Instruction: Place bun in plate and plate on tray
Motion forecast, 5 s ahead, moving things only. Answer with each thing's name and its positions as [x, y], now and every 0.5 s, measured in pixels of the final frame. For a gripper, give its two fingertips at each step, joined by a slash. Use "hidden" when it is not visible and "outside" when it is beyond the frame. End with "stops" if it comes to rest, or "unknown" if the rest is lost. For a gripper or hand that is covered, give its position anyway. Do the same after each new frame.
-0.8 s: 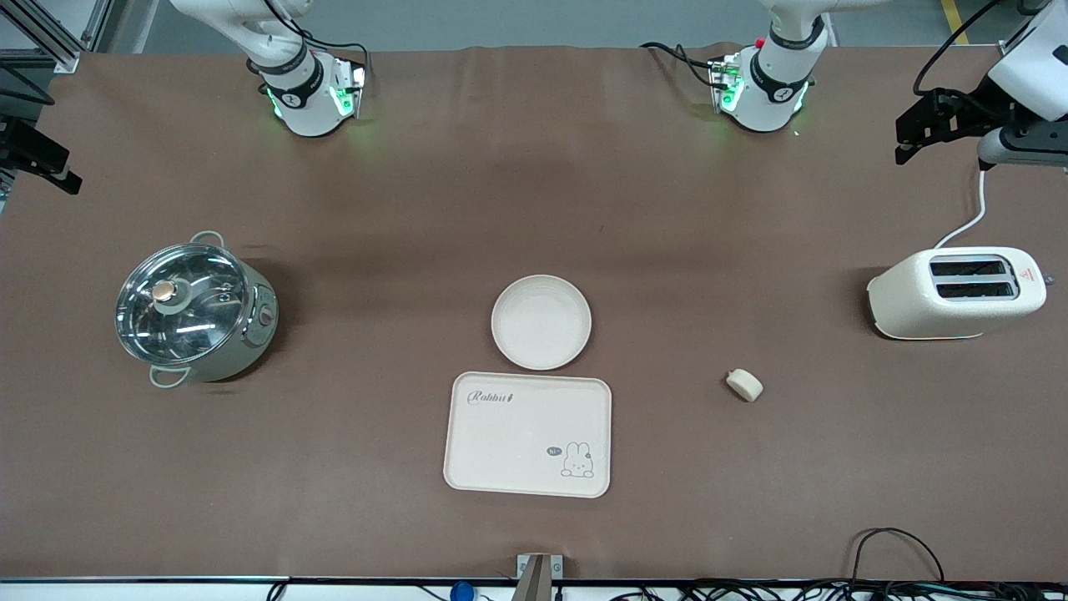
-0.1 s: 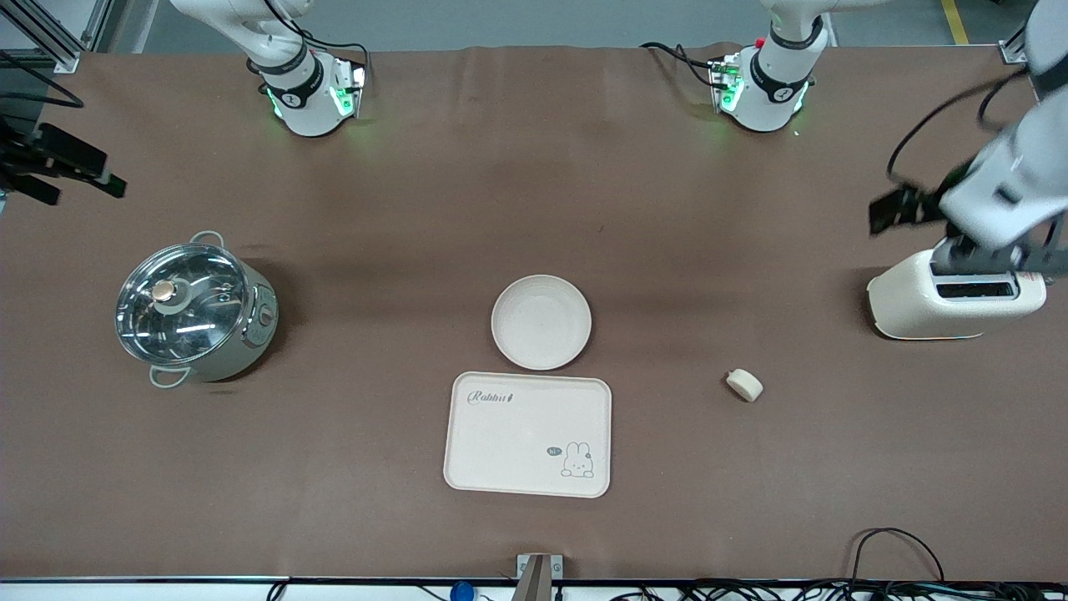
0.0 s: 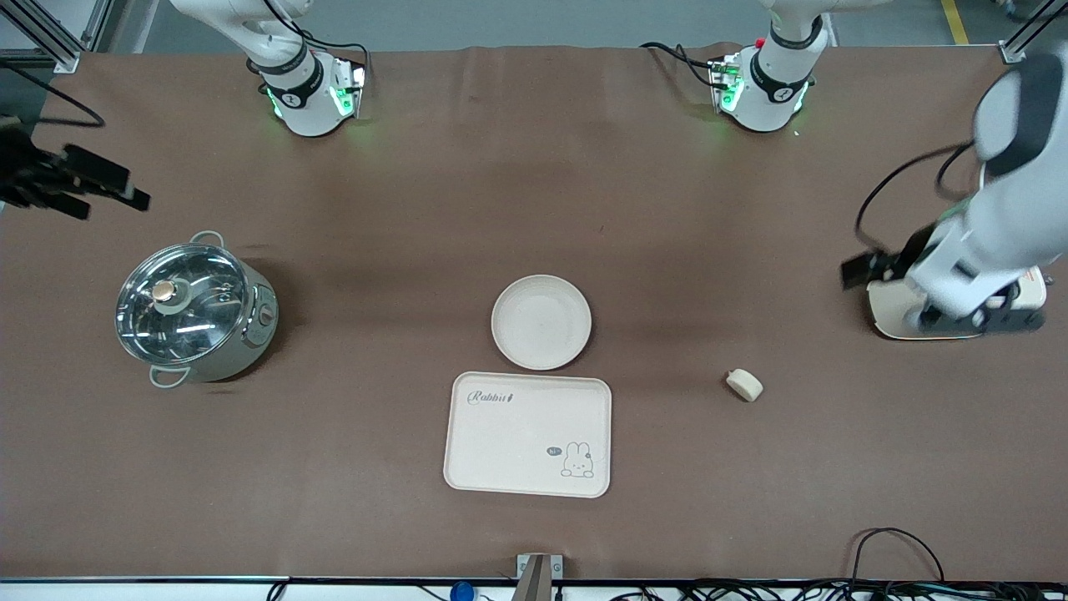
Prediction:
small cream bun: [744, 386] [744, 386] hidden [744, 386] [713, 383] [590, 343] [544, 334] [542, 335] [539, 361] [535, 392] [524, 433]
round cream plate: [541, 322] [541, 322] [541, 322] [541, 322] [541, 322] [541, 322] [541, 322] [541, 322] [543, 347] [545, 377] [536, 417]
robot's left gripper: [848, 281]/[912, 280] [750, 381]/[793, 359] [717, 396]/[750, 371] [729, 395]/[752, 377] [714, 388]/[717, 386] [581, 344]/[585, 341] [536, 326]/[558, 312] [560, 361]/[597, 333] [653, 366]/[700, 341] [838, 308]/[903, 290] [922, 207]/[997, 200]
robot's right gripper: [91, 212]/[146, 204] [250, 290]/[299, 280] [342, 298]/[384, 293] [412, 287]/[451, 288] [458, 280]/[495, 284] [487, 295]/[517, 300] [498, 305]/[511, 307] [505, 308]/[507, 308] [507, 318]/[509, 318] [504, 355]/[506, 356] [500, 389]/[502, 390]

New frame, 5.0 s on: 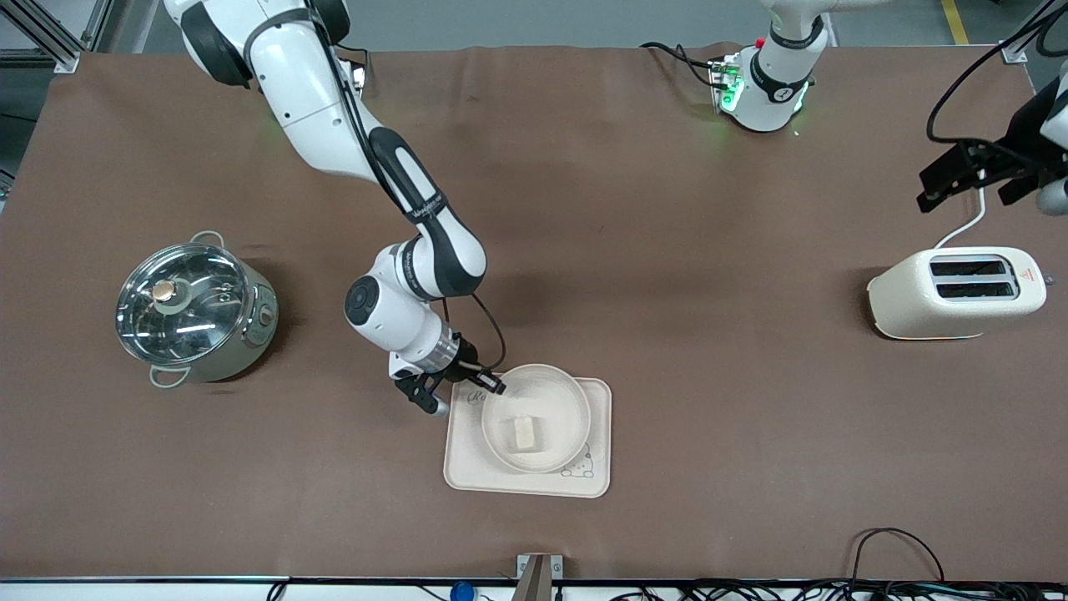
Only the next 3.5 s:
robot's left gripper: [922, 207]/[997, 199] [894, 179]/[967, 175] [897, 180]/[970, 175] [897, 182]/[970, 177] [897, 186]/[969, 181] [895, 193]/[967, 188] [897, 193]/[970, 192] [901, 192]/[975, 192]
robot's right gripper: [499, 389]/[501, 390] [482, 399]/[488, 403] [470, 399]/[488, 417] [458, 393]/[481, 419] [324, 360]/[353, 381] [173, 296]/[211, 307] [50, 197]/[108, 203] [17, 179]/[87, 184]

